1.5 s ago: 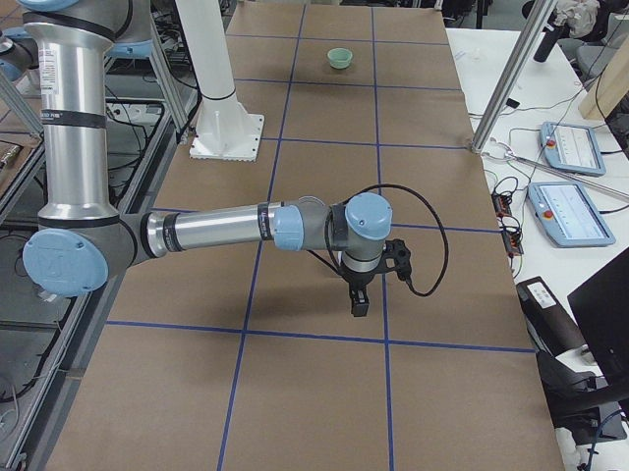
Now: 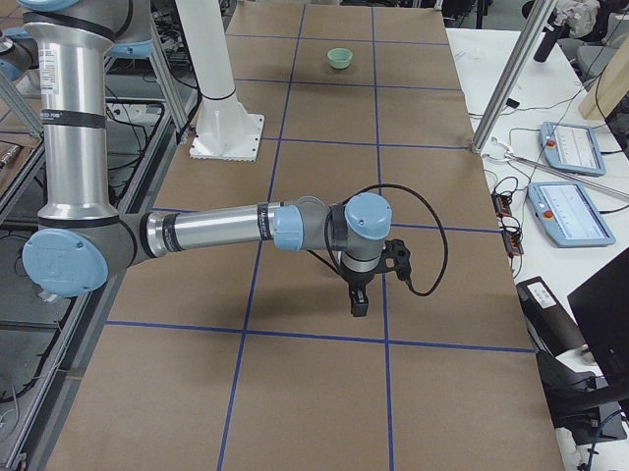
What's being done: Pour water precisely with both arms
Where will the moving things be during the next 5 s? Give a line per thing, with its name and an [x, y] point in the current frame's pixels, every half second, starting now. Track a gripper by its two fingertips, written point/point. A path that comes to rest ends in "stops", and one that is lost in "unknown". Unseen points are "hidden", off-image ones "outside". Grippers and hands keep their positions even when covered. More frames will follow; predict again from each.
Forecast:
green bowl: [340, 58] [340, 58] [340, 58] [340, 58] [340, 58] [343, 60] [344, 68] [342, 94] [340, 119] [338, 125] [336, 131]
robot's left gripper: outside/[344, 3] [345, 7]/[342, 14] [345, 28]/[343, 35] [344, 39]/[342, 47] [343, 47]/[341, 54] [342, 53]/[341, 55] [350, 57]/[349, 57] [351, 79]/[351, 80] [339, 112]/[339, 112] [334, 125]/[334, 125] [335, 125]/[335, 125]

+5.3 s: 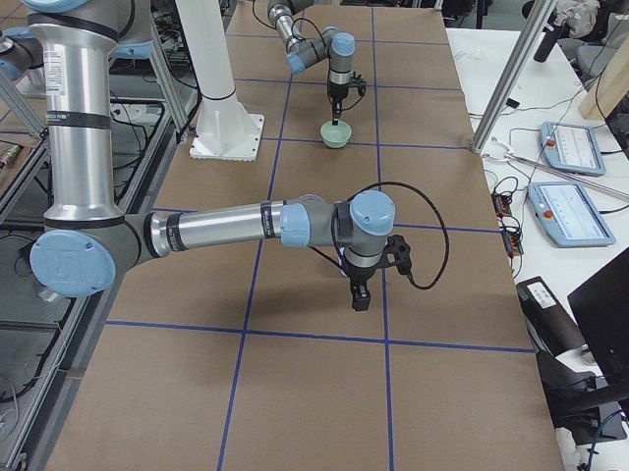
robot's left gripper: [335, 125]/[335, 125] [338, 118]/[339, 125] [344, 85]/[346, 94] [343, 73]/[346, 81] [346, 68]/[349, 76] [350, 56]/[350, 66] stops
robot's right gripper: [349, 274]/[356, 306] [352, 271]/[359, 303] [353, 260]/[366, 289] [332, 255]/[349, 281] [323, 252]/[338, 279] [323, 251]/[340, 276] [325, 252]/[341, 276] [329, 256]/[345, 279] [336, 253]/[352, 275] [341, 251]/[357, 272] [343, 251]/[358, 272]

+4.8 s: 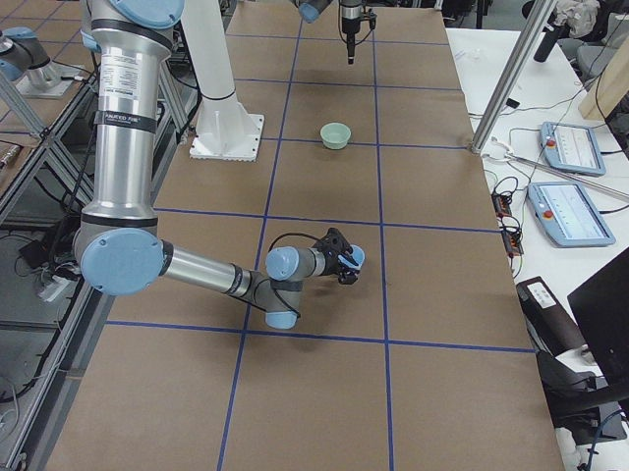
light blue cup: [352, 261] [358, 241] [364, 222] [366, 199] [355, 170] [343, 147] [339, 139] [336, 133] [334, 129] stops
robot's right gripper: [342, 251]/[358, 272] [345, 252]/[357, 268] [352, 230]/[365, 246] [363, 192]/[375, 206] [350, 165]/[362, 176] [337, 144]/[349, 153] [329, 132]/[341, 139] [328, 129]/[340, 134] [328, 129]/[341, 131] [331, 127]/[345, 126] [329, 128]/[343, 126]

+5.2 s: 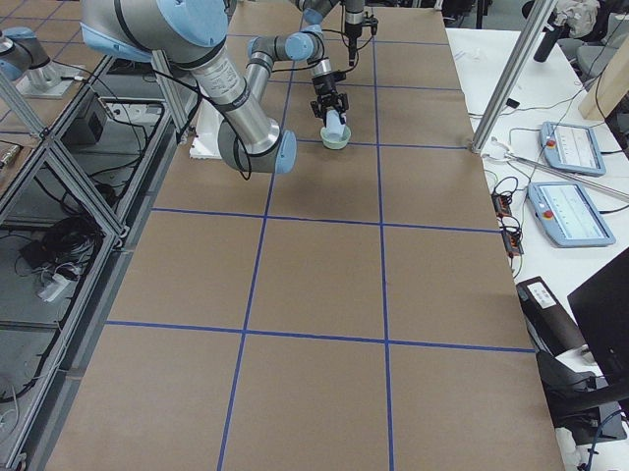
light blue cup: [334, 124] [335, 122] [335, 121] [335, 125] [336, 134] [345, 161] [351, 207] [353, 236] [350, 243] [347, 249] [348, 256]
robot's right gripper: [328, 129]/[342, 126] [327, 130]/[342, 126] [329, 126]/[342, 123] [327, 124]/[339, 125] [332, 130]/[341, 136] [340, 156]/[349, 166] [342, 204]/[352, 218] [347, 242]/[356, 260] [347, 242]/[357, 259] [340, 244]/[351, 260] [342, 251]/[352, 268]

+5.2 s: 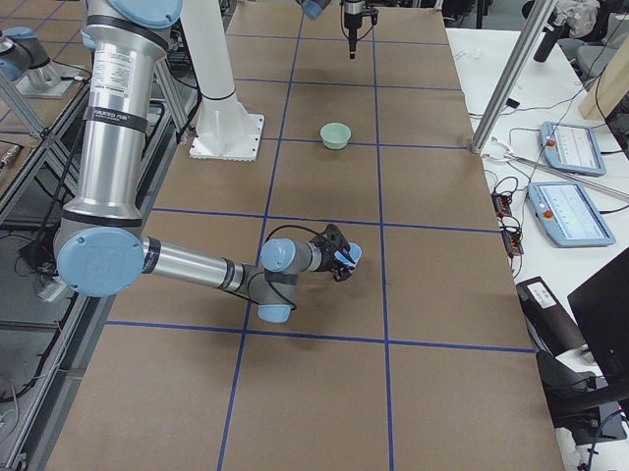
robot's left gripper: [352, 50]/[351, 60] [351, 50]/[351, 59] [351, 49]/[351, 59] [351, 49]/[351, 59] [351, 50]/[351, 59] [351, 51]/[352, 60] [345, 75]/[347, 84] [341, 106]/[344, 117] [336, 118]/[339, 130] [335, 123]/[337, 133] [336, 128]/[336, 128]
robot's right gripper: [341, 252]/[352, 269] [339, 253]/[351, 271] [338, 254]/[351, 274] [335, 252]/[349, 275] [319, 262]/[333, 286] [320, 270]/[332, 295] [345, 272]/[355, 302] [367, 268]/[376, 299] [365, 275]/[379, 305] [357, 276]/[372, 306] [357, 276]/[372, 306]

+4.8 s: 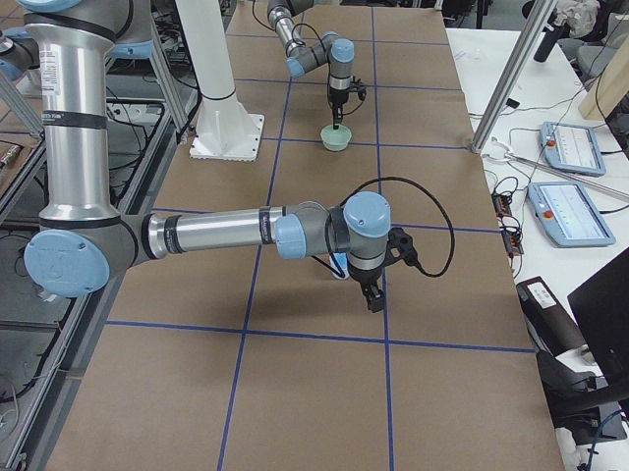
green bowl: [336, 137] [341, 124] [346, 90] [347, 67] [344, 55] stops
robot's left gripper: [336, 128]/[336, 131] [340, 117]/[340, 117] [345, 80]/[345, 81] [347, 52]/[347, 52] [343, 45]/[343, 46] [343, 45]/[343, 45] [344, 43]/[344, 47] [354, 22]/[352, 30] outside/[358, 7] outside outside
robot's right gripper: [357, 276]/[372, 306] [357, 276]/[372, 307] [359, 271]/[373, 302] [360, 268]/[373, 300] [360, 267]/[373, 298] [360, 265]/[373, 297] [360, 265]/[373, 297] [361, 264]/[374, 296] [363, 265]/[372, 297] [363, 268]/[370, 301] [362, 271]/[369, 304]

